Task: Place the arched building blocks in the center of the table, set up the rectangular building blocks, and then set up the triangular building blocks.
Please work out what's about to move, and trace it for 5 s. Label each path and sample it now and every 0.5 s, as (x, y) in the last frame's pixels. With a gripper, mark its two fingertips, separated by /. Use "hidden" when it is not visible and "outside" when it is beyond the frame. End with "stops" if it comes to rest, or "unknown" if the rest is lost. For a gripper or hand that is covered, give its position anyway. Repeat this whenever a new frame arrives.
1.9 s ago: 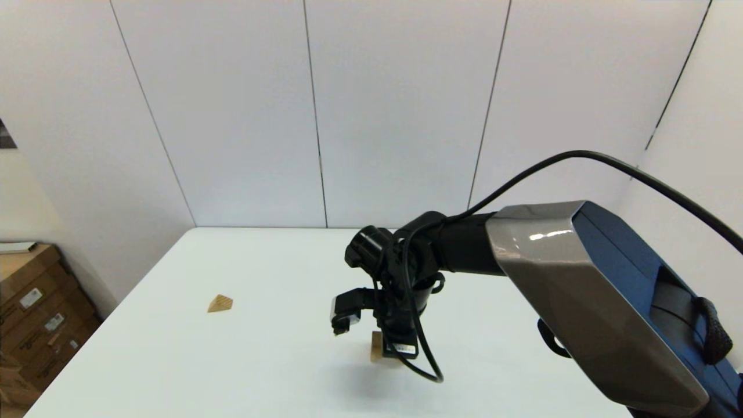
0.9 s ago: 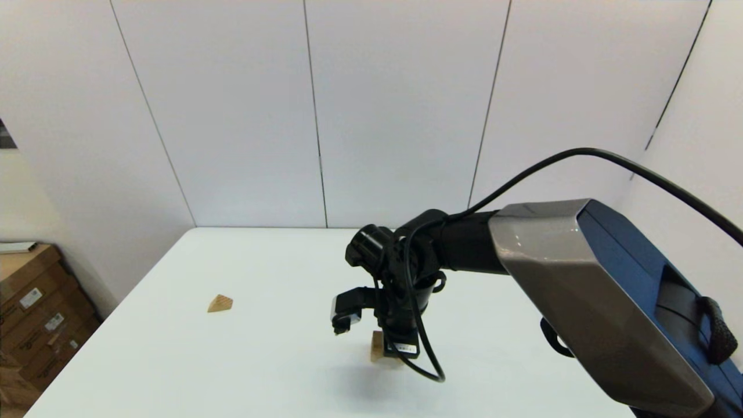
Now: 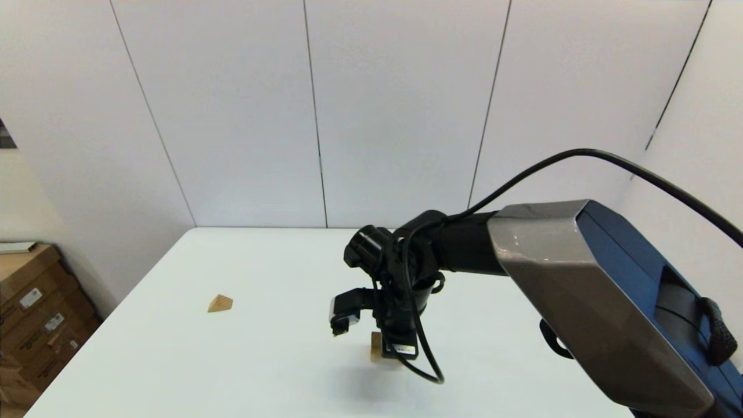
robot's right gripper: (390, 347)/(389, 335) (389, 347)/(389, 335) (390, 357)/(389, 325) (395, 340)/(396, 294) (464, 268)/(479, 216) (660, 333)/(688, 267) (700, 373)/outside outside outside outside outside

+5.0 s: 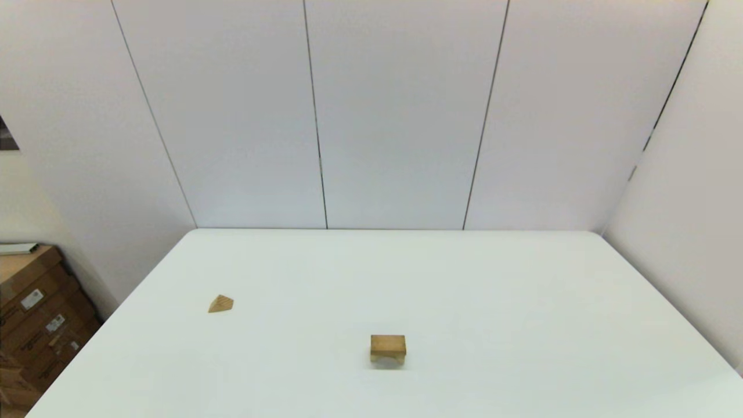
robot's left gripper: outside outside outside outside outside outside outside/(48, 279) (44, 301)/(117, 286) (83, 277)/(144, 268) (120, 257)/(164, 268) (144, 242)/(166, 271)

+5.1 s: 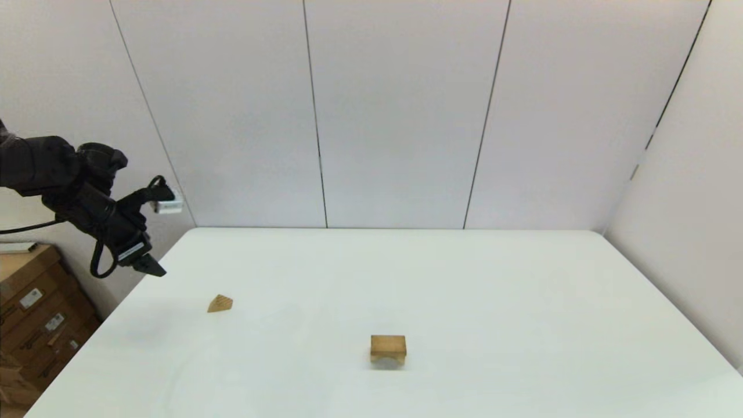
triangular wooden block: (221, 304) (221, 304) (221, 304) (221, 304) (221, 304) (221, 304) (221, 303) (221, 298) (232, 280) (259, 264) (327, 293)
robot's left gripper: (147, 241)/(166, 272) (187, 248)/(189, 284) (208, 260)/(204, 297) (215, 271)/(209, 308) (218, 276)/(212, 313) (224, 277)/(217, 314) (223, 284)/(218, 310) (217, 294)/(216, 301) (221, 277)/(220, 285) (256, 251)/(254, 260) (327, 286)/(325, 298)

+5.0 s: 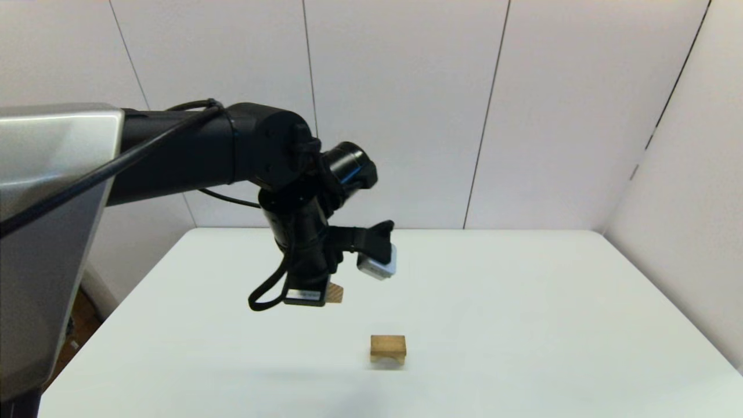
triangular wooden block: (327, 293) (371, 343) hidden hidden hidden hidden hidden hidden hidden hidden hidden
robot's left gripper: (327, 286)/(325, 298) (369, 333)/(368, 346) (379, 338)/(380, 350) (380, 336)/(381, 348) (377, 332)/(378, 344) (382, 329)/(383, 341) stops

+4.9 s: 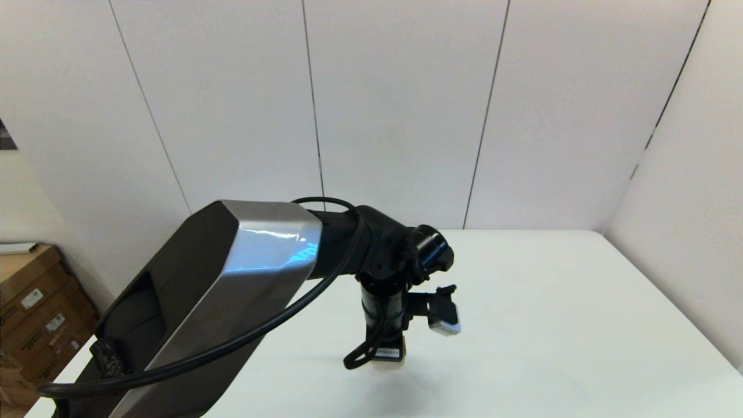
robot's left gripper: (385, 331)/(385, 343) (384, 331)/(384, 343) (382, 331)/(382, 343) (382, 332)/(382, 343) (383, 331)/(383, 343) (383, 331)/(383, 342) (384, 322)/(382, 353) (384, 286)/(389, 332) (295, 174)/(320, 220) (25, 153)/(106, 195) outside

